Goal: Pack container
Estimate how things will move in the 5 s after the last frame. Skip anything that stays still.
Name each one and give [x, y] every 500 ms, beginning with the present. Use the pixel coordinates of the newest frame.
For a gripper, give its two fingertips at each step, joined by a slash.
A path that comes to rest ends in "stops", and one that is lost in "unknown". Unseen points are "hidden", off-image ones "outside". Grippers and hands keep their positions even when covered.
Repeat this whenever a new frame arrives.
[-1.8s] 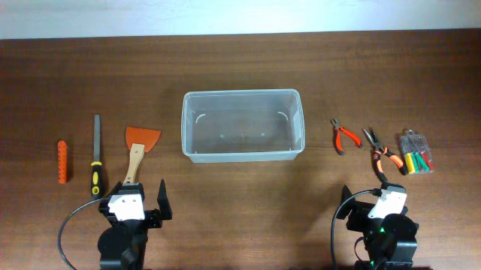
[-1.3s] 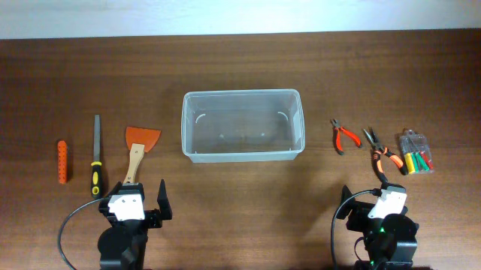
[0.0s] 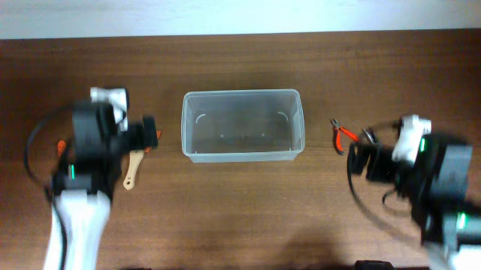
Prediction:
orange scraper with wooden handle: [138, 154] [138, 154] [138, 154] [138, 154] [136, 154] [135, 151] [136, 126] [184, 87] [249, 97] [243, 121] [242, 124]
robot's left gripper: [103, 120]/[146, 116] [110, 107]/[149, 103] [122, 144]/[148, 144] [114, 154]/[147, 153] [126, 153]/[144, 153] [131, 151]/[139, 151] [129, 150]/[138, 150] [173, 53]/[182, 61] [245, 94]/[247, 104] [231, 104]/[239, 134] [115, 79]/[155, 96]
robot's right gripper: [352, 144]/[392, 150] [344, 108]/[377, 124] [355, 119]/[383, 140] [355, 120]/[383, 141] [355, 119]/[384, 139] [355, 118]/[384, 139] [355, 119]/[383, 140] [354, 122]/[383, 143] stops

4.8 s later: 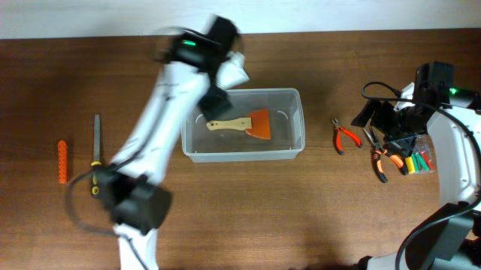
metal file with black and yellow handle: [96, 157] [96, 157] [96, 157] [96, 157] [94, 157] [93, 157] [94, 155] [104, 145] [194, 72] [224, 73] [233, 95]
robot's left gripper: [190, 78]/[213, 109] [76, 140]/[114, 133] [89, 168]/[121, 159] [93, 169]/[118, 164] [83, 176]/[108, 169] [86, 172]/[103, 168] [94, 168]/[98, 167] [101, 164]/[105, 163] [172, 59]/[176, 62] [232, 103]/[233, 107] [213, 81]/[226, 113]

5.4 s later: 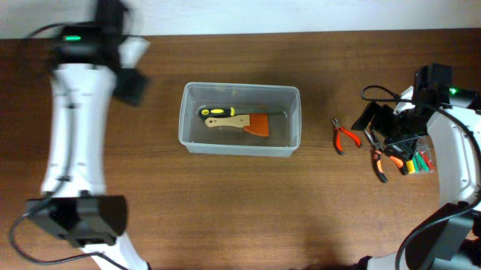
orange bit holder strip: hidden [62, 161] [62, 161] [64, 160] [95, 109] [142, 79] [203, 99] [240, 110] stops
robot's left gripper: [93, 75]/[136, 92] [44, 161]/[79, 151] [54, 158]/[78, 153] [59, 158]/[76, 155] [75, 138]/[78, 137] [205, 47]/[207, 49] [244, 99]/[244, 102] [233, 57]/[245, 90] [21, 61]/[72, 55] outside/[27, 85] outside/[22, 87]
robot's right gripper: [354, 128]/[383, 149] [354, 125]/[383, 147] [354, 125]/[383, 146] [354, 128]/[383, 150] [354, 129]/[383, 150] [354, 130]/[383, 152] [380, 138]/[406, 166] [391, 141]/[418, 169] [363, 127]/[397, 139] [322, 140]/[348, 139] [324, 148]/[346, 147]

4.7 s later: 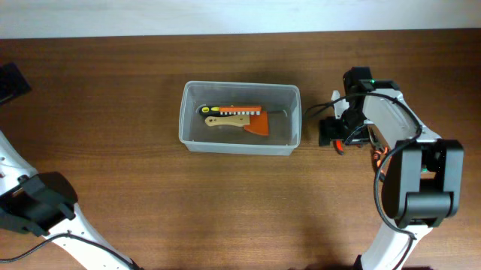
small red cutting pliers: [345, 137] [345, 137] [348, 137] hidden hidden hidden [211, 147] stops
robot's right gripper: [321, 144]/[346, 144] [326, 149]/[344, 148] [338, 148]/[338, 148] [336, 94]/[336, 94] [241, 112]/[242, 112] [222, 136]/[222, 135] [248, 129]/[267, 101] [373, 96]/[415, 98] [356, 152]/[390, 157] [359, 167]/[378, 169] [367, 164]/[371, 164]

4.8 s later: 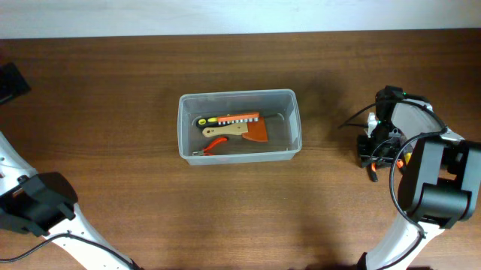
orange and black needle-nose pliers: [383, 154] [381, 151] hidden [247, 130] [242, 142] stops
robot's right gripper: [363, 166]/[373, 168] [369, 163]/[369, 164] [358, 118]/[358, 118] [248, 118]/[249, 118] [251, 151]/[262, 129] [339, 78]/[382, 59] [422, 122]/[461, 135] [406, 133]/[440, 141] [400, 148]/[434, 157] [398, 153]/[428, 162] [402, 152]/[422, 159]

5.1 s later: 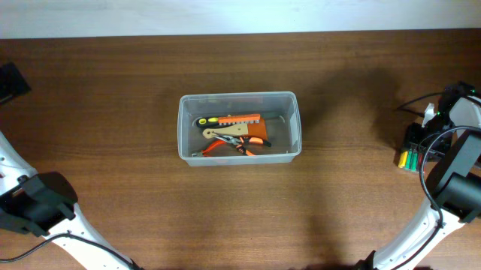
clear pack of colorful screwdrivers: [416, 151] [408, 113] [316, 97] [253, 120] [248, 146] stops
robot's right gripper: [402, 152]/[423, 160] [405, 130]/[424, 140] [285, 79]/[306, 69] [247, 130]/[256, 114] [245, 126]/[269, 100] [284, 81]/[309, 69] [411, 74]/outside [392, 160]/[451, 159] [346, 186]/[386, 187] [338, 193]/[375, 194] [338, 194]/[375, 195]

